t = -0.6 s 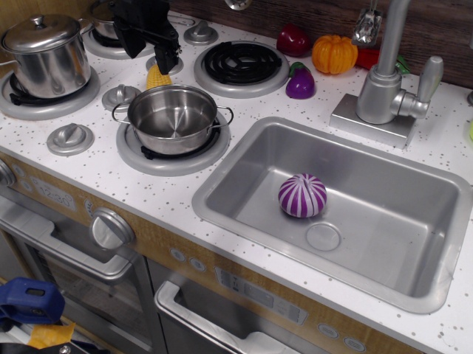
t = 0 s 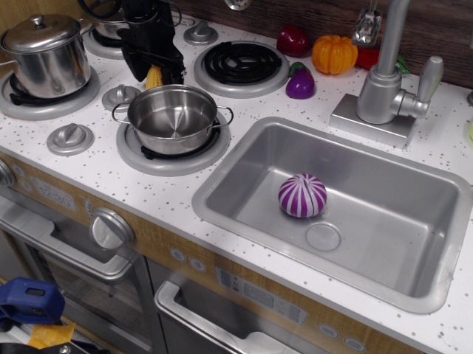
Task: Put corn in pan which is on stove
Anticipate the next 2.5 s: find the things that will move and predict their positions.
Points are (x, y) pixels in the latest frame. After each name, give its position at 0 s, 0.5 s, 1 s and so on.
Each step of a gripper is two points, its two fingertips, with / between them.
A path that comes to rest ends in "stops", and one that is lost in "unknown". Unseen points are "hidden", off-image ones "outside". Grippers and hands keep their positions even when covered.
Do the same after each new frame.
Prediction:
yellow toy corn: (158, 79) (155, 78) (153, 65) (156, 53) (162, 90) (168, 116)
black gripper: (140, 80)/(171, 94) (142, 83)/(164, 93) (138, 66)/(164, 79) (139, 55)/(170, 71) (141, 87)/(178, 101) (141, 99)/(183, 113)

